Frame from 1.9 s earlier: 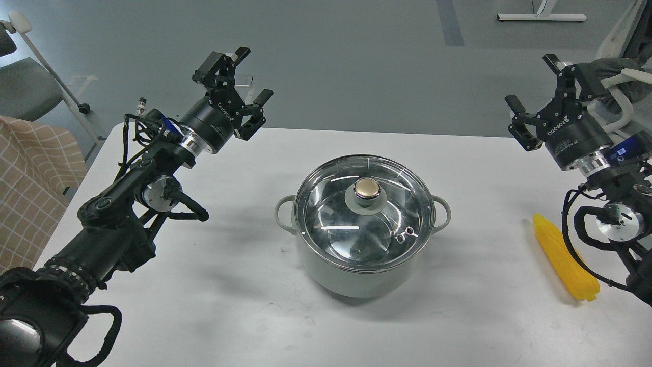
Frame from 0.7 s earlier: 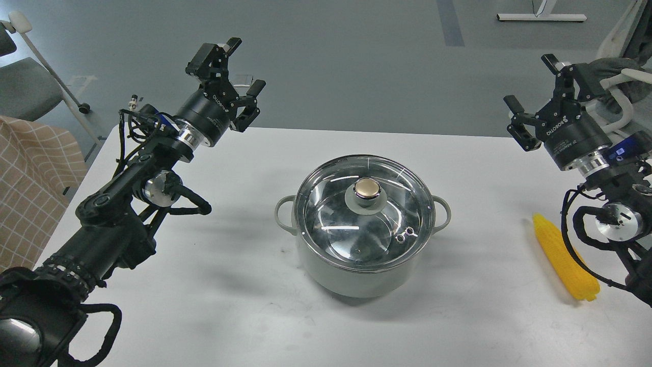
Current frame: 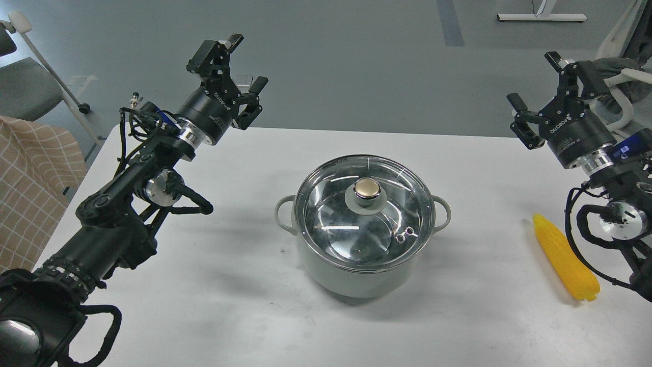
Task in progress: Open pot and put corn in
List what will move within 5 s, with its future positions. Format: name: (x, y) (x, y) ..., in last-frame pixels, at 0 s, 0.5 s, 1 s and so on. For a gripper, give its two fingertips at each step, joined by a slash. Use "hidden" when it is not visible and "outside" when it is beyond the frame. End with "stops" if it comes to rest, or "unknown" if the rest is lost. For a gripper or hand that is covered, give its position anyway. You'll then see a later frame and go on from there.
robot's left gripper: (239, 38)/(264, 77) (240, 35)/(265, 75) (248, 29)/(270, 70) (310, 18)/(304, 45) (408, 97)/(380, 69) (384, 173)/(365, 130) (378, 198)/(360, 156) (372, 205)/(353, 167) (379, 206)/(361, 171) (377, 208)/(361, 179) (376, 206)/(361, 180)
robot's right gripper: (545, 57)/(510, 96) (549, 57)/(513, 95) (549, 58)/(513, 96) (556, 58)/(520, 97) (570, 66)/(535, 104) (574, 69)/(538, 107) (573, 70)/(537, 108) stops

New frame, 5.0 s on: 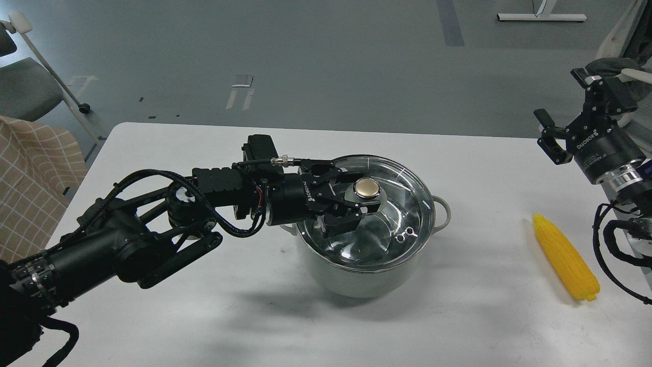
glass pot lid: (364, 213) (364, 213) (364, 210) (368, 187) (288, 132) (218, 140) (193, 166) (183, 190) (186, 202) (186, 210) (185, 215)
robot's left gripper: (376, 206)/(361, 180) (380, 204)/(366, 179) (378, 195)/(370, 183) (387, 176)/(379, 162) (304, 116)/(296, 99) (228, 122)/(218, 109) (192, 153)/(181, 144) (193, 174)/(181, 167) (194, 185)/(182, 178) (192, 196)/(177, 188) (194, 199)/(175, 189)

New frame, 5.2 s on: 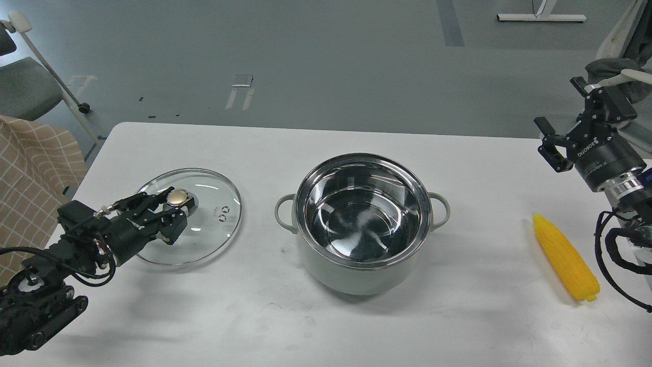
robot's left gripper: (194, 203)/(172, 192) (195, 206)/(168, 193) (200, 210)/(170, 194) (192, 202)/(182, 197) (198, 208)/(171, 195) (196, 190)/(166, 176) (181, 62)/(161, 73) outside/(177, 22) outside/(208, 27) outside/(214, 32) outside/(213, 32)
robot's right gripper: (571, 83)/(536, 120) (571, 83)/(537, 120) (571, 83)/(537, 120) (571, 83)/(537, 120) (571, 83)/(537, 120) (572, 83)/(538, 119) (616, 57)/(579, 97) (616, 84)/(613, 118) (559, 188)/(591, 188) (556, 238)/(591, 232) (555, 261)/(590, 252)

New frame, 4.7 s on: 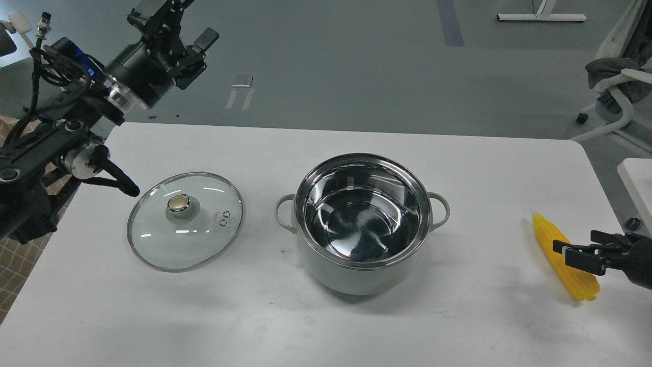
yellow corn cob: (565, 258) (565, 258) (558, 256) (559, 188) (493, 119) (407, 130) (377, 171) (375, 192) (373, 197) (369, 209) (366, 219)
robot's right gripper: (553, 248)/(588, 240) (552, 268)/(585, 260) (560, 266)/(560, 266) (556, 208)/(556, 208) (491, 126)/(491, 126) (402, 137)/(402, 137) (384, 193)/(386, 190) (377, 209)/(383, 198) (376, 219)/(387, 201) (376, 223)/(391, 196) (374, 183)/(396, 156)

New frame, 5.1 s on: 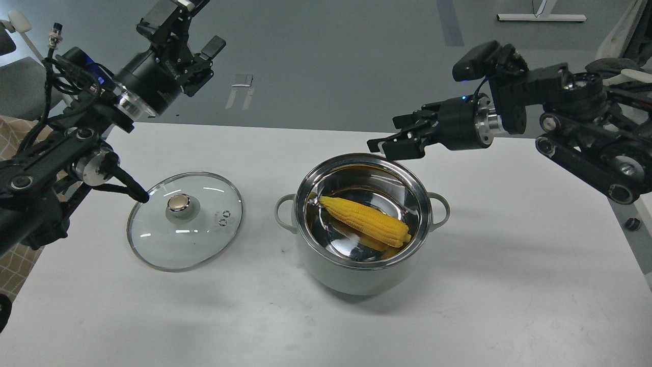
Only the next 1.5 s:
robot's left gripper: outside/(220, 39) outside/(203, 31) (228, 18)/(246, 58) (234, 9)/(261, 53)
robot's right gripper: (373, 149)/(399, 126) outside/(442, 17) outside/(485, 4) outside/(488, 13)

